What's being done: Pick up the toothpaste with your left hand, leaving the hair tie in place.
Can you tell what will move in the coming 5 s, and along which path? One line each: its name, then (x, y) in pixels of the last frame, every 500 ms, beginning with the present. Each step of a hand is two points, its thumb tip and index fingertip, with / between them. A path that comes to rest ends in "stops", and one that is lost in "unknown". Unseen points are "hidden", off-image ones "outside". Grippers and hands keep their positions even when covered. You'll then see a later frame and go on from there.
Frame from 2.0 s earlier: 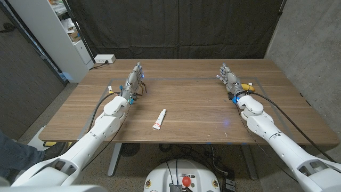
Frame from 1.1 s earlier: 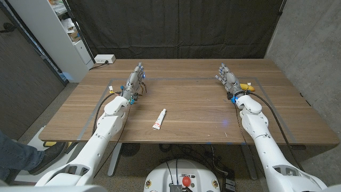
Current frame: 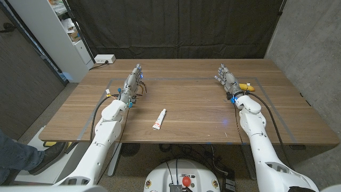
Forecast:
left robot hand: (139, 65)/(140, 67) (139, 66)/(141, 68) (139, 67)/(141, 70) (141, 67)/(142, 71) (142, 69)/(143, 72) (142, 71)/(143, 74) (142, 73)/(143, 75) (142, 73)/(142, 76) (143, 74)/(143, 76) (144, 75)/(143, 76) (144, 77)/(144, 76)

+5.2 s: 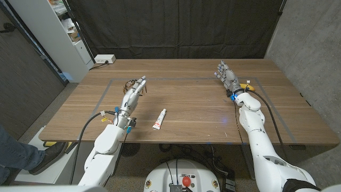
left robot hand: (144, 78)/(144, 76) (145, 81)/(144, 77) (147, 85)/(145, 79) (150, 88)/(145, 80) (152, 91)/(145, 81) (153, 93)/(144, 82) (155, 95)/(145, 83) (157, 96)/(147, 84) (159, 98)/(149, 86) (160, 100)/(150, 87) (161, 101)/(151, 89)

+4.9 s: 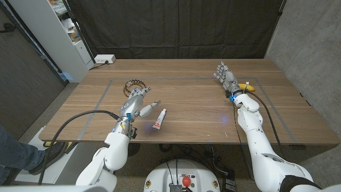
left robot hand: (160, 101)/(151, 88) (162, 104)/(154, 92) (161, 105)/(155, 94) (162, 106)/(155, 96) (163, 108)/(156, 99) (163, 110)/(155, 101) (162, 112)/(154, 103) (161, 114)/(153, 105) (161, 115)/(152, 107) (162, 116)/(153, 108) (162, 117)/(154, 110)

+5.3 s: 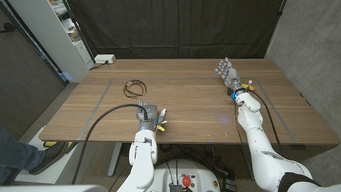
white toothpaste tube: (159, 119) (159, 119) (159, 119) (159, 119) (159, 119) (157, 116) (157, 115) (157, 114) (157, 113) (157, 111) (158, 109)
left robot hand: (163, 117)/(155, 110) (163, 118)/(156, 112) (163, 119)/(156, 114) (163, 119)/(157, 115) (162, 119)/(157, 115) (161, 117)/(157, 113) (161, 116)/(157, 112) (161, 115)/(157, 111) (161, 114)/(156, 110) (161, 112)/(156, 108) (161, 110)/(157, 106)

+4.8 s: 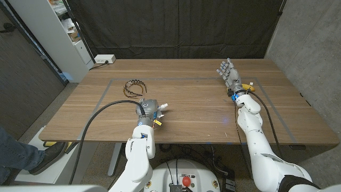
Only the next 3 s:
white toothpaste tube: (157, 110) (158, 108) (159, 106) (159, 104) (157, 101) (157, 97) (157, 93)
left robot hand: (160, 110)/(156, 107) (161, 108)/(157, 105) (161, 106)/(158, 103) (161, 105)/(158, 102) (159, 102)/(156, 98) (158, 98)/(156, 94) (158, 93)/(155, 90)

